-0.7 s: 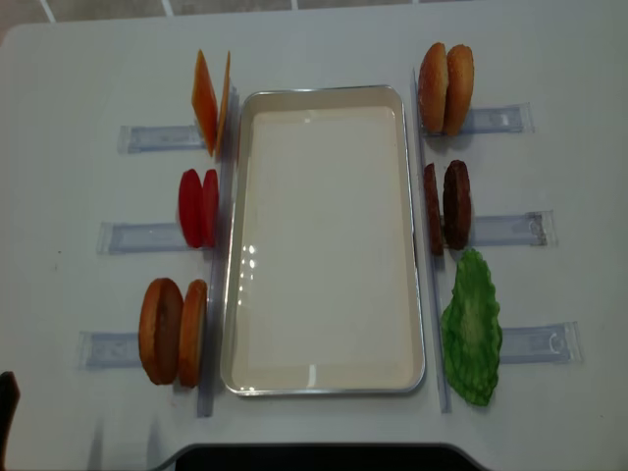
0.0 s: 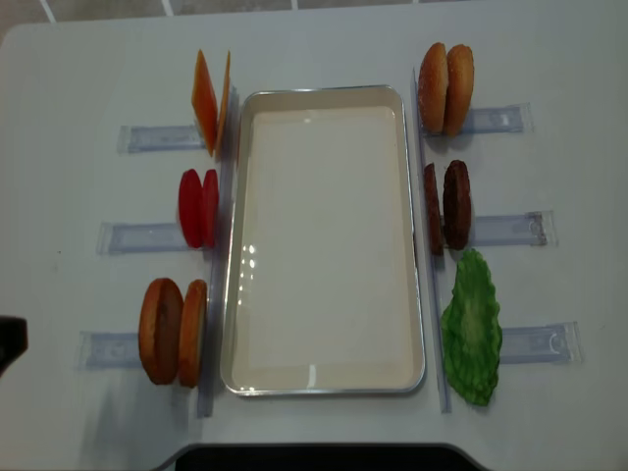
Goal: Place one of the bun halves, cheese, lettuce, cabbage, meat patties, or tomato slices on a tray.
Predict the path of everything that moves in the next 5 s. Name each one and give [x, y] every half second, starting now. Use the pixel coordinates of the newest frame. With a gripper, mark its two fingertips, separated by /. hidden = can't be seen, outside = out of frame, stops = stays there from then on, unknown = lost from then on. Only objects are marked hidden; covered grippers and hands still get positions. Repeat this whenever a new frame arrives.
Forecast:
black robot gripper: [25, 339]/[0, 348] [55, 296]/[9, 305] [82, 263]/[21, 272] [112, 262]/[53, 274] [169, 272]/[116, 279] [195, 289]/[144, 292] [205, 309]/[156, 308] [212, 324]/[166, 320] [209, 323]/[172, 319] [206, 322]/[176, 318] [200, 311]/[172, 304]

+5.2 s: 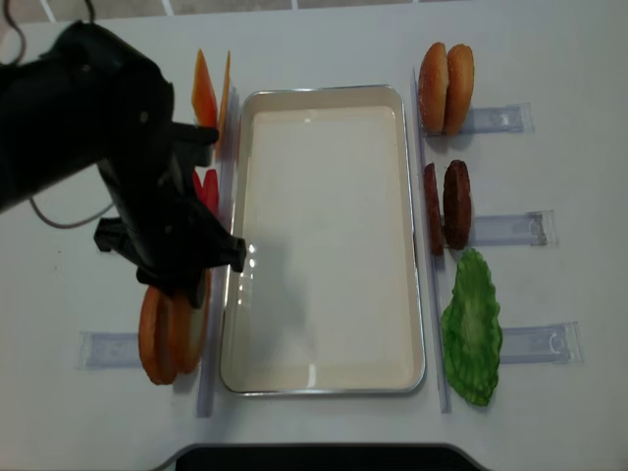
bun half with pale cut face: [189, 317] [244, 251] [293, 247] [310, 249] [317, 255] [317, 264] [310, 278] [305, 287] stops
black robot gripper: [198, 306]/[171, 298] [242, 233]/[225, 241] [287, 232]/[268, 241] [304, 234]/[285, 244] [311, 240]/[291, 250] [311, 249]/[290, 257] [303, 248]/[271, 260] [279, 188]/[233, 202] [126, 163]/[62, 163] [70, 215]/[0, 209] [34, 323]/[0, 323]

